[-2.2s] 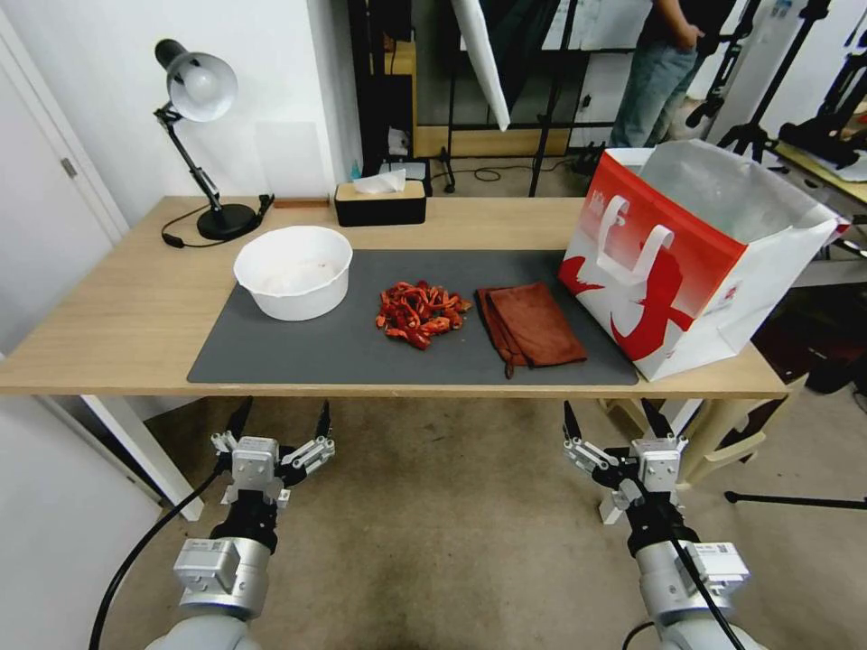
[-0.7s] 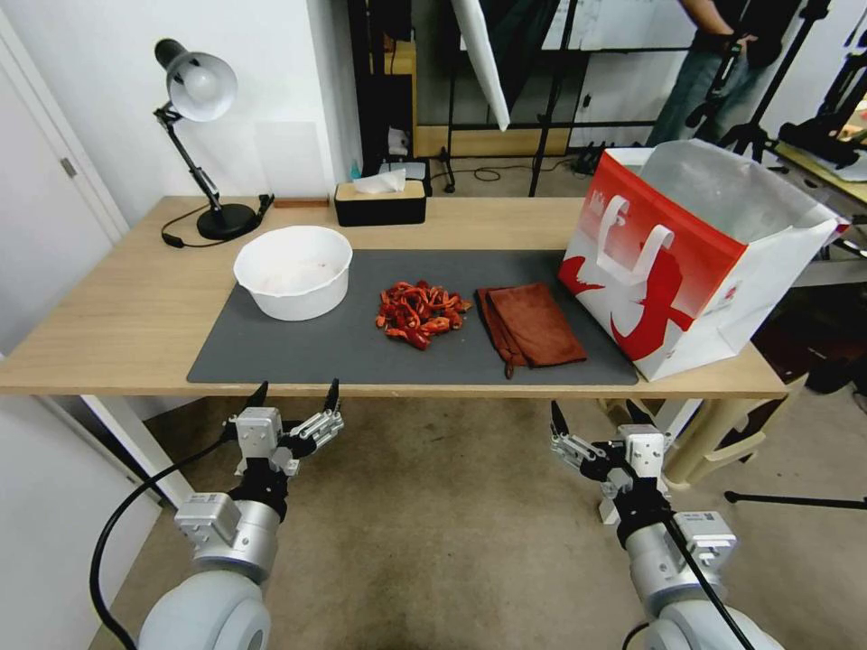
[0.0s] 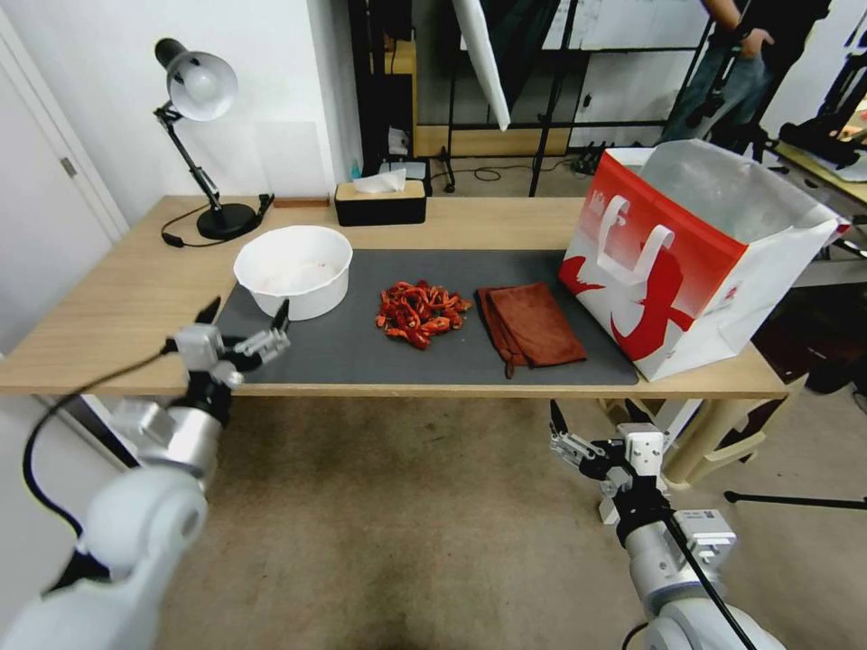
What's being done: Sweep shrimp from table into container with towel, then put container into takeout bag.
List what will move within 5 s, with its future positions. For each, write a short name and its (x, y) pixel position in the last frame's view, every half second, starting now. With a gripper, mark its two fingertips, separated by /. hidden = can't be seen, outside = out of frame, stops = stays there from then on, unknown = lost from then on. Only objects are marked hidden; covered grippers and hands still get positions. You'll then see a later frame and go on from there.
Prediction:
white plastic container: (294, 272) (294, 272) (294, 272) (294, 272) (294, 272) (298, 270) (303, 267) (323, 339) (343, 412) (361, 438) (378, 453)
robot's left gripper: (229, 329)/(294, 326) (244, 242)/(296, 269) (277, 239)/(298, 290) (295, 264)/(289, 316) (294, 269)/(280, 317) (291, 297)/(281, 319) (285, 312)/(284, 312) (282, 325)/(282, 325) (295, 448)/(295, 448) (302, 552)/(301, 552) (331, 555)/(331, 555)

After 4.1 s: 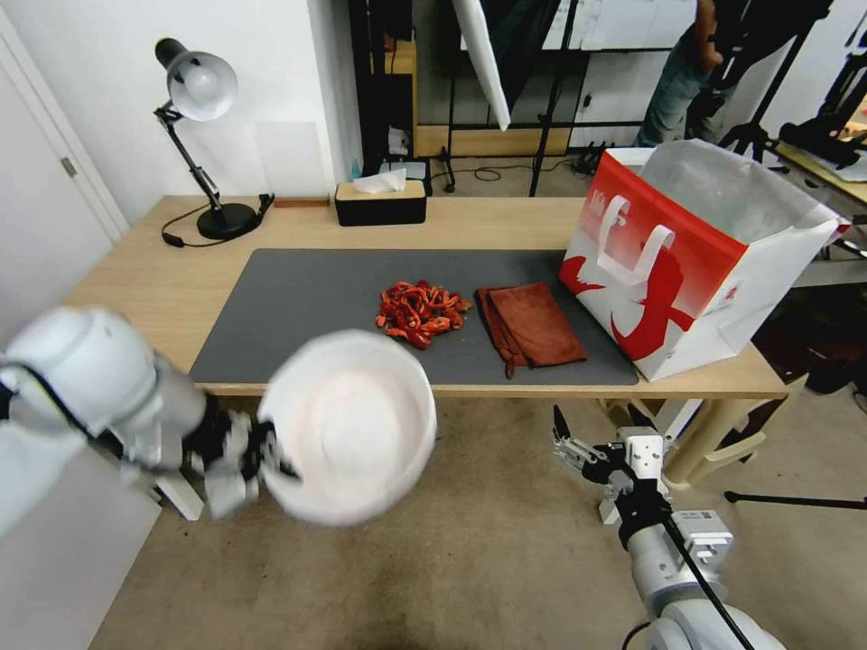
white plastic container: (347, 427) (364, 441) (382, 456) (396, 462) (396, 442) stops
rust-brown towel: (530, 326) (530, 326) (530, 326) (530, 326) (530, 326) (530, 326) (529, 326) (526, 324) (524, 321) (518, 282) (494, 265)
robot's left gripper: (297, 479)/(296, 479) (305, 553)/(305, 553) (337, 552)/(337, 553) (363, 512)/(362, 512) (364, 490)/(364, 490) (363, 482)/(362, 482) stops
robot's right gripper: (629, 406)/(557, 408) (638, 402)/(564, 403) (638, 401)/(564, 402) (619, 357)/(549, 364) (593, 337)/(533, 347) (573, 310)/(519, 314) (565, 323)/(512, 324) (555, 332)/(526, 332) (544, 335)/(542, 335) (539, 278)/(537, 277) (506, 260)/(504, 261)

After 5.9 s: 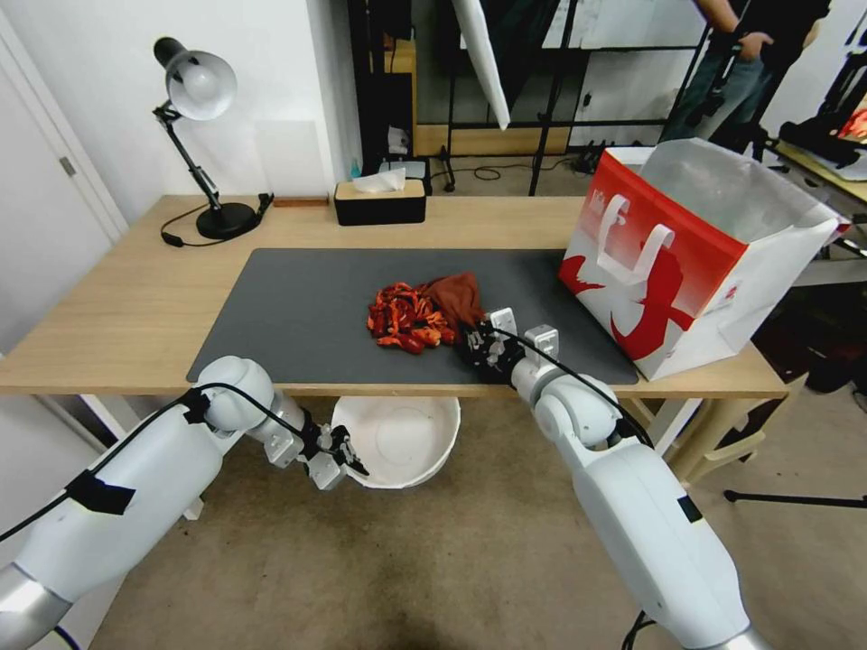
white plastic container: (396, 428) (394, 422) (392, 420) (390, 419) (388, 419) (386, 420) (385, 420) (385, 420) (380, 422) (375, 421) (375, 417)
rust-brown towel: (454, 305) (446, 319) (436, 336) (430, 345) (428, 357) (424, 365) (417, 357) (409, 349) (431, 284) (443, 267) (428, 284)
pile of red shrimp: (409, 317) (402, 326) (394, 336) (389, 345) (384, 362) (381, 376) (380, 380) (379, 385) (377, 386) stops
robot's left gripper: (364, 472)/(363, 473) (363, 466)/(363, 466) (361, 463)/(360, 463) (356, 460)/(356, 460) (355, 461)/(354, 462) (352, 460)/(352, 460) (353, 458)/(353, 458) (353, 460)/(353, 460) (349, 466)/(349, 467) (342, 463)/(341, 464) (338, 458)/(337, 458)
robot's right gripper: (467, 325)/(465, 325) (458, 342)/(456, 343) (447, 354)/(445, 355) (442, 363)/(440, 365) (441, 380)/(439, 381) (439, 389)/(437, 390) (434, 402)/(432, 403) (430, 392)/(428, 393) (461, 272)/(458, 272) (452, 259)/(450, 259) (425, 298)/(424, 299)

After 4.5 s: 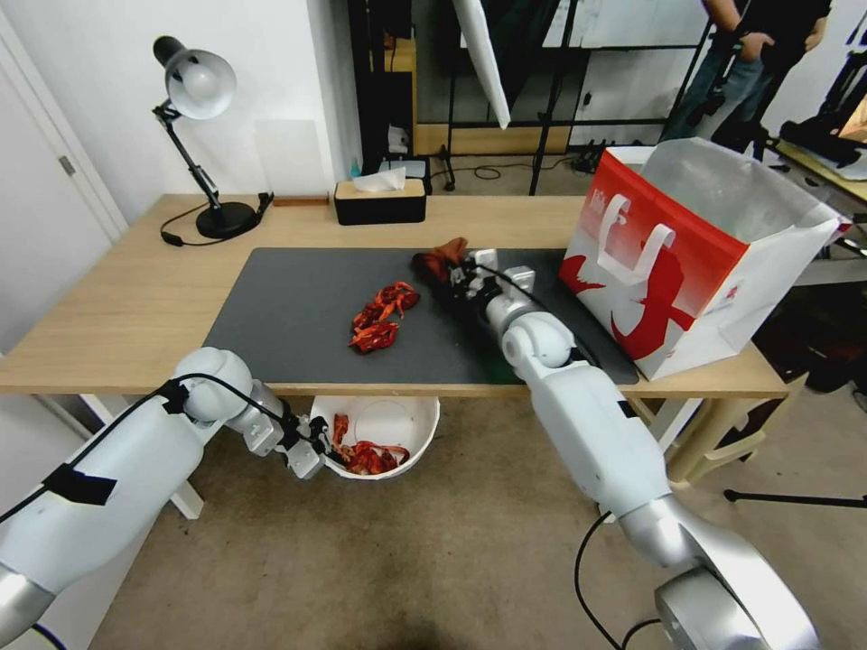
white plastic container: (375, 421) (375, 417) (374, 413) (373, 413) (371, 414) (370, 414) (366, 414) (361, 414) (358, 415) stops
rust-brown towel: (443, 267) (428, 284) (413, 302) (407, 315) (401, 328) (396, 341) (392, 352) (389, 362) (387, 339) (384, 308) (384, 282)
pile of red shrimp: (375, 386) (371, 387) (367, 387) (363, 391) (358, 395) (354, 399) (354, 409) (355, 419) stops
robot's left gripper: (342, 463)/(341, 464) (338, 458)/(337, 458) (340, 452)/(340, 452) (340, 450)/(340, 451) (337, 446)/(337, 446) (330, 446)/(330, 446) (325, 448)/(325, 448) (320, 449)/(320, 449) stops
robot's right gripper: (452, 259)/(450, 259) (425, 298)/(424, 299) (422, 319)/(420, 320) (414, 331)/(412, 333) (409, 347)/(408, 349) (408, 361)/(406, 362) (404, 371)/(403, 373) (405, 383)/(403, 385) (402, 395)/(401, 397) (393, 395)/(392, 397) (404, 269)/(402, 270)

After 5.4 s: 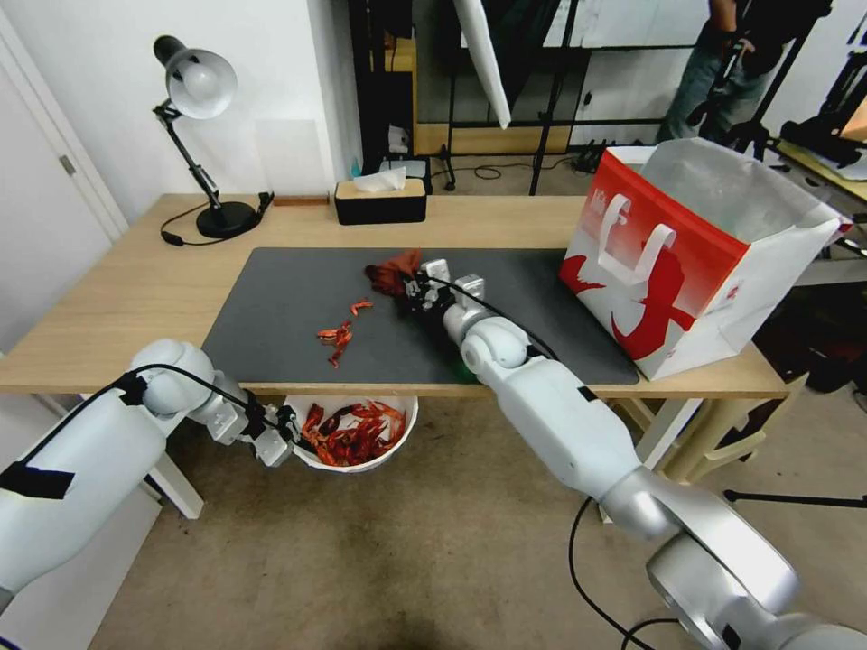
rust-brown towel: (394, 276) (361, 300) (346, 325) (338, 349) (335, 368) (337, 383) (360, 331) (432, 288) (474, 295) (477, 303) (478, 303)
pile of red shrimp: (351, 424) (347, 425) (345, 422) (344, 422) (342, 427) (341, 429) (341, 430) (340, 432) (338, 433) (339, 436) (343, 445)
robot's right gripper: (404, 276)/(402, 276) (375, 315)/(373, 316) (361, 341)/(360, 342) (357, 362)/(356, 363) (354, 379)/(353, 381) (358, 396)/(357, 398) (372, 341)/(371, 343) (467, 265)/(465, 265) (505, 285)/(480, 285) (537, 283)/(485, 283) (582, 312)/(525, 315)

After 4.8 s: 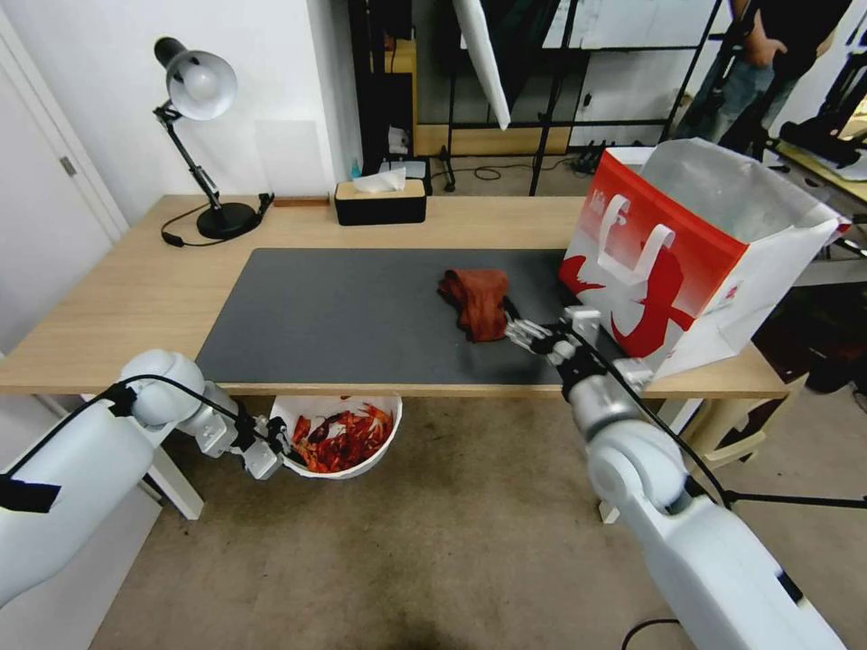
white plastic container: (336, 420) (343, 438) (360, 470) (377, 469) (376, 394) (395, 286) (462, 202) (553, 135) (651, 103) (691, 98) (675, 86)
pile of red shrimp: (341, 439) (348, 459) (360, 492) (380, 493) (383, 422) (404, 317) (467, 234) (555, 173) (650, 146) (686, 143) (672, 132)
robot's left gripper: (302, 464)/(302, 464) (310, 485)/(309, 485) (313, 523)/(313, 523) (327, 532)/(327, 532) (334, 477)/(334, 477) (352, 346)/(352, 346) (419, 261)/(419, 261) (522, 204)/(522, 204) (615, 184)/(615, 184) (628, 184)/(628, 184) (613, 164)/(613, 164)
robot's right gripper: (563, 297)/(508, 298) (604, 330)/(542, 335) (601, 349)/(538, 357) (610, 360)/(547, 367) (612, 375)/(549, 380) (595, 377)/(532, 383) (593, 381)/(530, 388) stops

